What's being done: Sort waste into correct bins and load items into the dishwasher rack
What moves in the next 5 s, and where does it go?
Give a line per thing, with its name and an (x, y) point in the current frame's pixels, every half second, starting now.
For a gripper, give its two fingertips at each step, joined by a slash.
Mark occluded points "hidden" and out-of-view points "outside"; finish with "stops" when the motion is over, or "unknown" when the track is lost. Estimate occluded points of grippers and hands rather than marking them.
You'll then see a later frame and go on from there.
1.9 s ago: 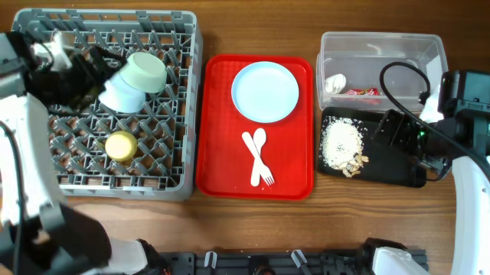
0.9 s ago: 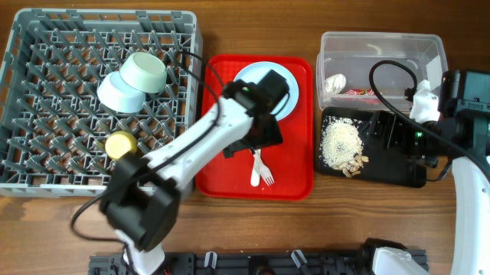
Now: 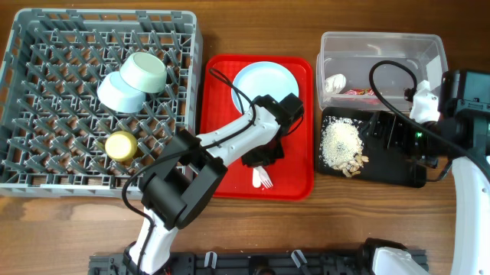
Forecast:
white plastic fork: (258, 161) (247, 159) (243, 134) (172, 110) (169, 108) (180, 118) stops
white plastic spoon: (257, 157) (248, 155) stops
robot's left gripper: (253, 164)/(259, 164) (246, 160)/(247, 160) (240, 145)/(240, 145) (165, 105)/(166, 105) (166, 100)/(167, 100) (159, 103)/(178, 103) (208, 97)/(238, 103) (239, 127)/(266, 133) (244, 134)/(263, 139) (247, 137)/(263, 143) (249, 141)/(258, 144)

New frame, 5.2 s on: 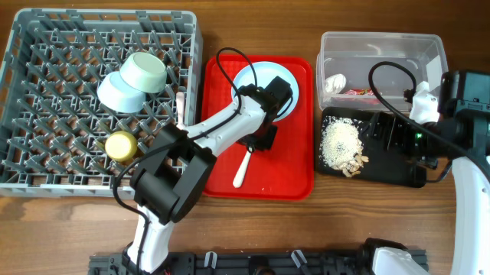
white plastic spoon: (247, 159) (247, 159) (247, 159) (246, 158) (243, 155) (239, 150) (233, 146) (227, 143) (194, 127) (176, 118) (180, 122)
robot's left gripper: (248, 142)/(257, 145) (241, 123)/(257, 128) (242, 136)/(261, 142) (244, 141)/(254, 145) (246, 139)/(249, 140) (241, 135)/(246, 137) (237, 132)/(237, 132) (233, 135)/(234, 135) (217, 111)/(217, 111) (165, 95)/(165, 95) (170, 101)/(183, 98)

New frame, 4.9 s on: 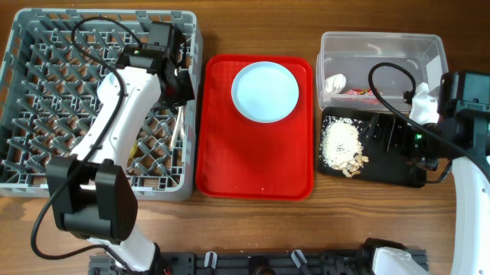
white plastic spoon: (180, 120) (181, 131) stops
light blue plate: (265, 92) (265, 92) (263, 93) (251, 99) (228, 85) (205, 72) (185, 72) (184, 82) stops
robot's left gripper: (174, 100)/(179, 99) (175, 99)/(191, 96) (273, 91)/(294, 101) (271, 124)/(276, 127) (274, 130)/(274, 130) (261, 85)/(261, 85) (195, 59)/(195, 59) (182, 67)/(203, 61) (128, 119)/(167, 100) (118, 144)/(159, 127) (115, 171)/(154, 156)
robot's right gripper: (360, 137)/(399, 151) (360, 137)/(399, 151) (360, 137)/(399, 151) (360, 137)/(399, 151) (360, 137)/(399, 151) (360, 137)/(399, 151) (360, 137)/(399, 151) (360, 137)/(399, 151) (330, 112)/(367, 114) (341, 113)/(382, 115) (359, 142)/(402, 148)

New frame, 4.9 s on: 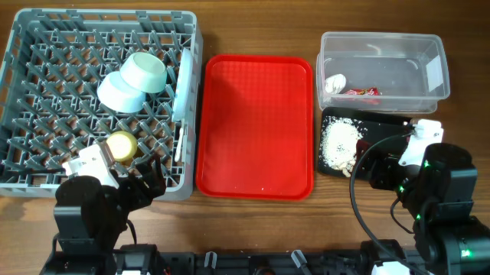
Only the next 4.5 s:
robot's left gripper: (115, 170)/(154, 155) (115, 171)/(154, 156) (115, 171)/(154, 156) (115, 171)/(154, 156) (115, 171)/(154, 156) (115, 171)/(154, 156) (120, 165)/(156, 153) (129, 145)/(167, 143) stops
robot's right gripper: (359, 142)/(403, 148) (356, 142)/(400, 149) (356, 137)/(399, 134) (341, 139)/(380, 134) (329, 147)/(369, 137) stops

